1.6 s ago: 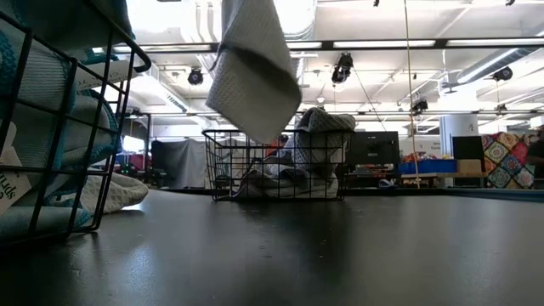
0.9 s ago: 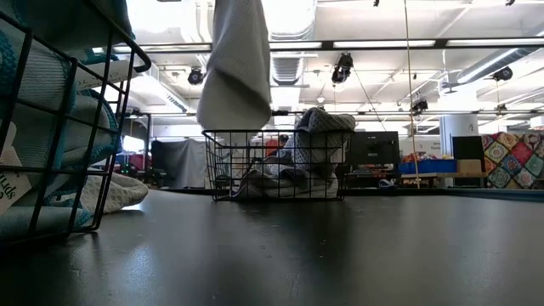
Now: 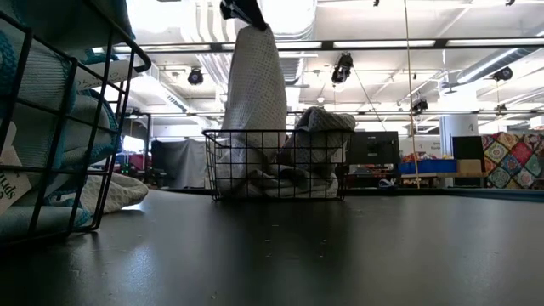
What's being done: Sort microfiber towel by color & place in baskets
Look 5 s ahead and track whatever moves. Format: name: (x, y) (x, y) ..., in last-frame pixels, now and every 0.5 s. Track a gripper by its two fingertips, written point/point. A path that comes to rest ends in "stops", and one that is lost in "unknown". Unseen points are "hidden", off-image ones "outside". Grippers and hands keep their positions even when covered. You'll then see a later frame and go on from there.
light gray waffle towel: (253, 120) (252, 134) (251, 146) stops
left gripper: (265, 31)/(261, 30) (259, 32)/(258, 28) (248, 28)/(250, 23) (219, 7)/(221, 3) outside outside outside (95, 89)/(85, 92) (93, 126)/(81, 127) (92, 160)/(78, 159) (94, 176)/(76, 175)

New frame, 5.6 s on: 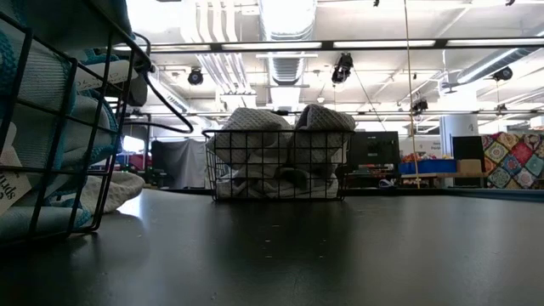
light gray waffle towel: (94, 191) (94, 191) (93, 190) (93, 190) (97, 186) (111, 162) (139, 86) (160, 32) (171, 8) (185, 2) (205, 9)
left gripper: (95, 196)/(75, 194) (92, 197)/(78, 196) (87, 196)/(82, 196) (87, 193)/(83, 192) (88, 175)/(84, 174) (99, 121)/(94, 120) outside outside outside outside outside

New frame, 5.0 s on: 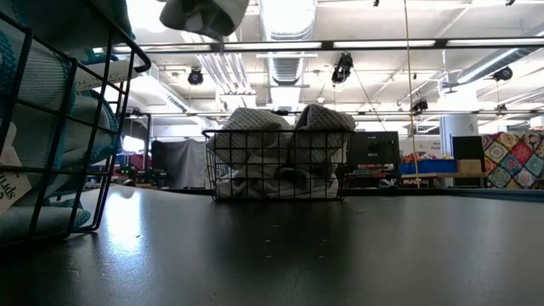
light gray waffle towel: (205, 9) (216, 26) (227, 44) (236, 65) (246, 87) (257, 94) (265, 106) (268, 127) (271, 147) stops
left gripper: outside outside (230, 13)/(226, 14) (237, 27)/(232, 28) (248, 49)/(243, 49) (258, 55)/(253, 56) (264, 57)/(260, 57) (263, 55)/(263, 51) (263, 52)/(266, 45) (252, 11)/(256, 4) outside

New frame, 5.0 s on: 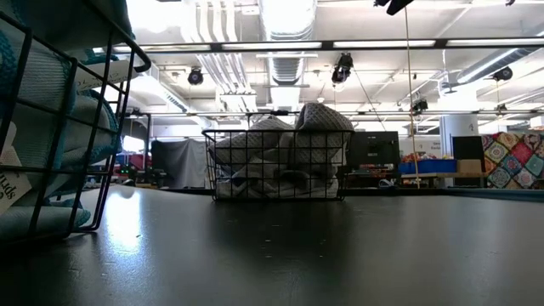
left gripper: outside outside outside outside (150, 14)/(148, 0) (155, 31)/(154, 18) (149, 33)/(143, 17) (127, 35)/(119, 18) (111, 52)/(104, 34) (107, 70)/(100, 50) (110, 83)/(103, 62)
right gripper: (388, 14)/(378, 4) (388, 13)/(377, 4) (384, 11)/(375, 2) (382, 10)/(374, 1) stops

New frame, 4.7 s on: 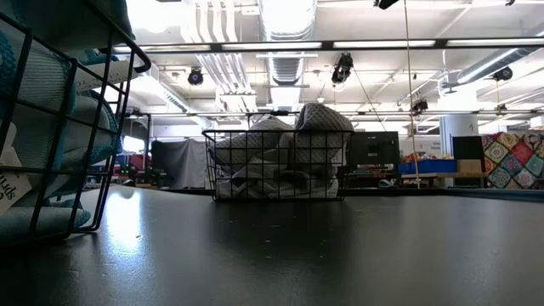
left gripper: (107, 76)/(100, 56) (112, 87)/(105, 66) (119, 92)/(112, 72) stops
right gripper: (379, 8)/(372, 0) (379, 8)/(372, 0) (379, 7)/(372, 0) (377, 7)/(371, 0) outside (404, 24)/(400, 9) (410, 28)/(409, 13) (422, 43)/(423, 25) (431, 56)/(435, 37) (432, 62)/(435, 43) (431, 67)/(435, 48)

